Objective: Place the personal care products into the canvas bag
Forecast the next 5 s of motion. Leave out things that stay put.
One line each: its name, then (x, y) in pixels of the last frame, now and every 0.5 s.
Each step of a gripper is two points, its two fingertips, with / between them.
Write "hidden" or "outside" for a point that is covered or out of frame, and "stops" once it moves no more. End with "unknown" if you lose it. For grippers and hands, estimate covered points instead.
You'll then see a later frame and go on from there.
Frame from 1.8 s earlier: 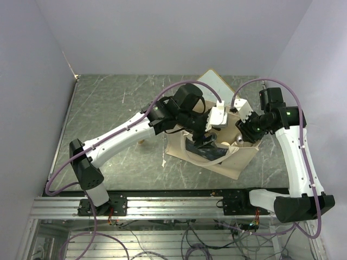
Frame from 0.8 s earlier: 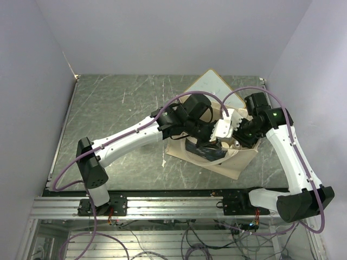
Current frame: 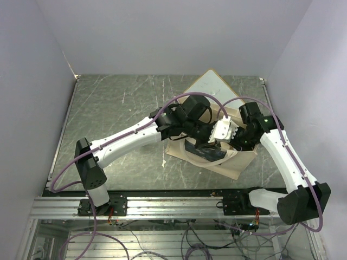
tan tube: hidden hidden hidden hidden (139, 133) (139, 133) (139, 133) (140, 134) (138, 106) (178, 95) (185, 101)
robot's left gripper: (221, 151)/(221, 151) (222, 149)/(222, 149) (223, 147)/(223, 147) (219, 131)/(217, 146) (154, 83)/(166, 100) (121, 108)/(135, 118) (130, 121)/(140, 129) (138, 128)/(138, 129) (134, 105)/(134, 105) (169, 89)/(169, 89) (195, 112)/(195, 112)
robot's right gripper: (241, 153)/(243, 148) (237, 152)/(241, 143) (230, 138)/(239, 122) (228, 108)/(242, 95) (235, 101)/(252, 90) (245, 100)/(265, 89) (246, 103)/(268, 92) (245, 105)/(266, 93) (243, 103)/(263, 91) (242, 103)/(262, 90) (238, 106)/(254, 93)

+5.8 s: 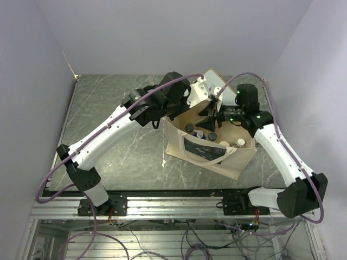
tan tube: (190, 114) (185, 112) (185, 112) (185, 114) (185, 115) (183, 118) (184, 124) hidden hidden hidden (188, 125)
robot's left gripper: (179, 106)/(179, 106) (175, 107)/(175, 107) (178, 109)/(178, 109) (179, 109)/(179, 109) (179, 107)/(179, 107) (179, 113)/(179, 113) (182, 122)/(182, 122) (183, 126)/(184, 127) (182, 120)/(185, 129) (183, 111)/(188, 125) (176, 96)/(184, 114)
robot's right gripper: (196, 124)/(198, 115) (180, 117)/(181, 112) (177, 126)/(178, 123) (188, 126)/(189, 122) (199, 124)/(200, 119) (208, 120)/(210, 114) (215, 117)/(218, 110) (216, 117)/(218, 110) (216, 118)/(219, 110) (218, 118)/(221, 110) (230, 111)/(237, 103)

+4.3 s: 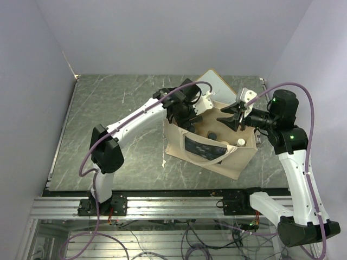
robot's left gripper: (183, 114)/(188, 127) (181, 104)/(187, 120) (159, 84)/(172, 101) (121, 80)/(141, 88) (103, 89)/(125, 94) (91, 86)/(115, 91) (90, 89)/(114, 94) (87, 90)/(111, 94) (91, 93)/(114, 98) (100, 96)/(122, 103) (95, 95)/(118, 101)
robot's right gripper: (217, 118)/(220, 110) (222, 115)/(227, 105) (245, 103)/(255, 98) (263, 99)/(284, 96) (264, 106)/(292, 103) (270, 111)/(299, 112) (271, 109)/(301, 109) (269, 112)/(298, 111) (267, 115)/(296, 115) (273, 116)/(302, 117) (273, 116)/(303, 118)

